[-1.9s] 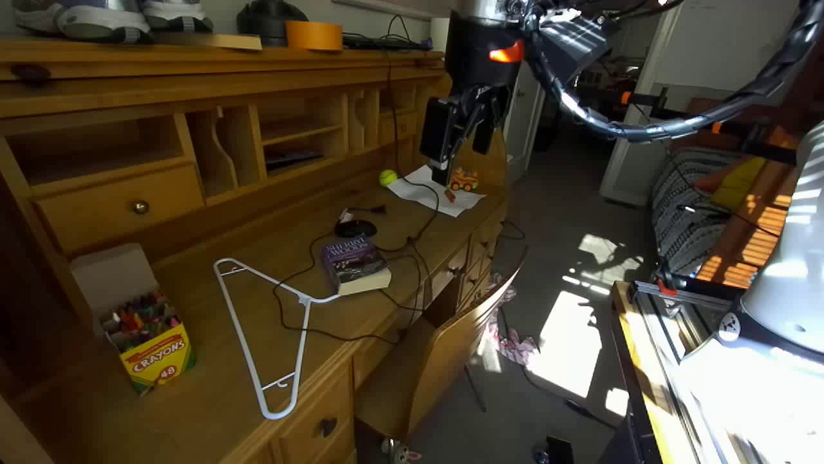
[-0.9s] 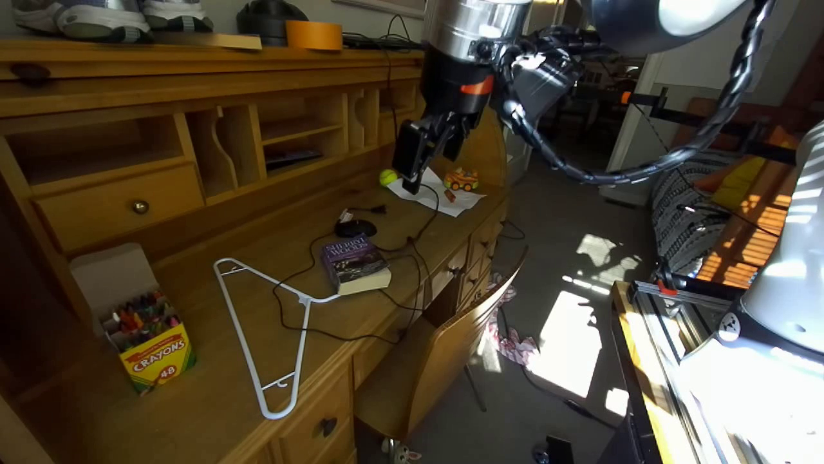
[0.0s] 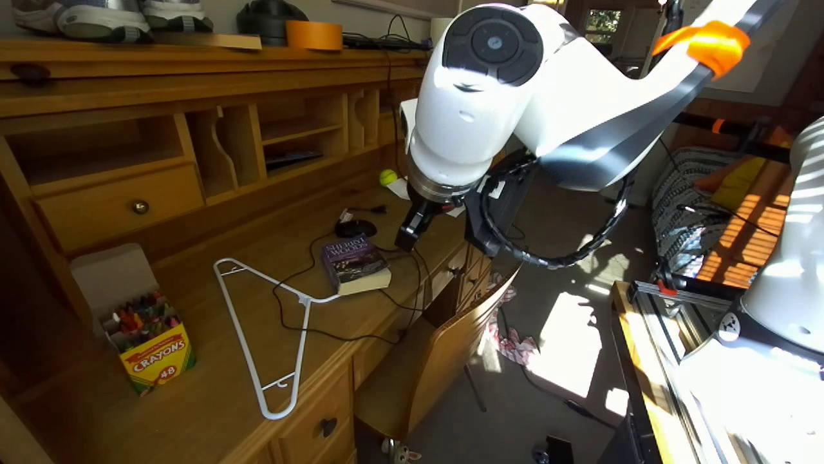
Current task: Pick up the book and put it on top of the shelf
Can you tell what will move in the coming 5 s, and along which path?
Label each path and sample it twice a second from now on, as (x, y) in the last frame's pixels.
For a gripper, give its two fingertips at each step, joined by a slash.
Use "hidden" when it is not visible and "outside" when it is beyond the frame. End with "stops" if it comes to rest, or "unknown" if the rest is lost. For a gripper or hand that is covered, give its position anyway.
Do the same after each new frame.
gripper: (432, 197)/(407, 239) (431, 200)/(407, 242) (411, 205)/(394, 250) (397, 225)/(383, 269) (395, 228)/(382, 272) (377, 241)/(367, 286) (361, 250)/(354, 294) (349, 252)/(344, 295) (347, 248)/(343, 291) (348, 252)/(345, 288) (348, 258)/(346, 287)

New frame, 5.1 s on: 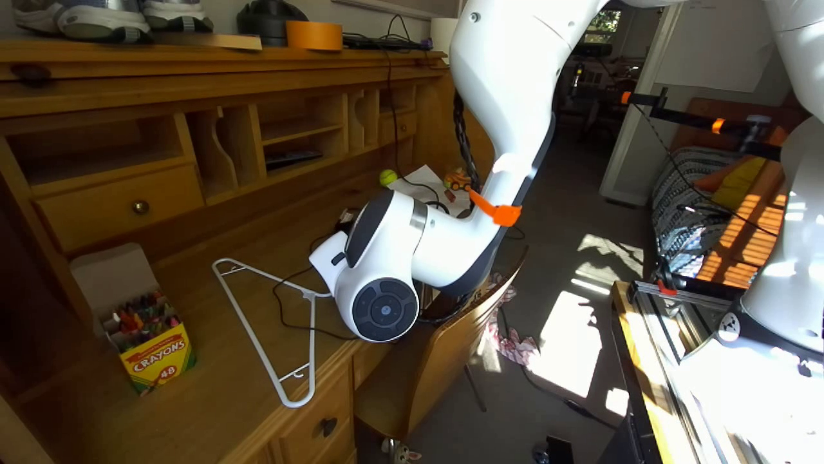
purple paperback book: hidden hidden hidden hidden hidden hidden (339, 201) (347, 125) (330, 24) hidden hidden
gripper: (348, 258)/(346, 287) (348, 251)/(345, 283) (347, 242)/(344, 272) (348, 246)/(346, 261) (352, 242)/(348, 254) (339, 212)/(330, 223) (346, 174)/(333, 184) (361, 91)/(344, 99) outside outside outside

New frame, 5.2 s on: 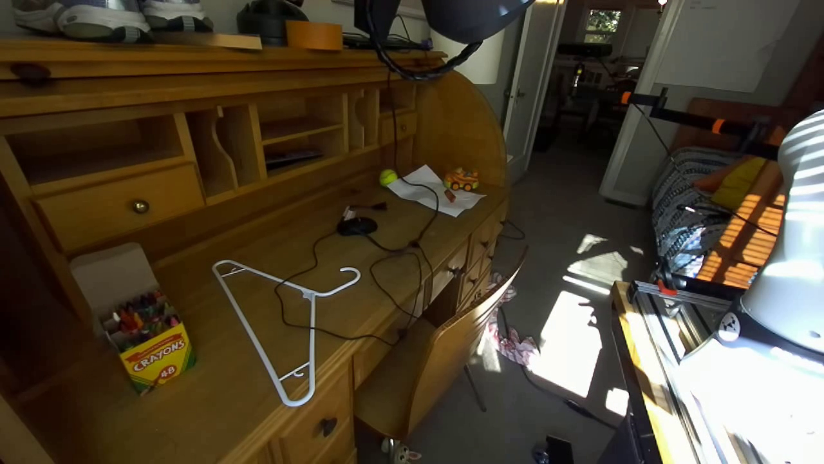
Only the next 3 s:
purple paperback book: hidden (289, 3) (266, 13) (257, 18) (250, 20) stops
gripper: outside outside outside outside outside/(228, 19) outside/(216, 8) outside/(232, 22)

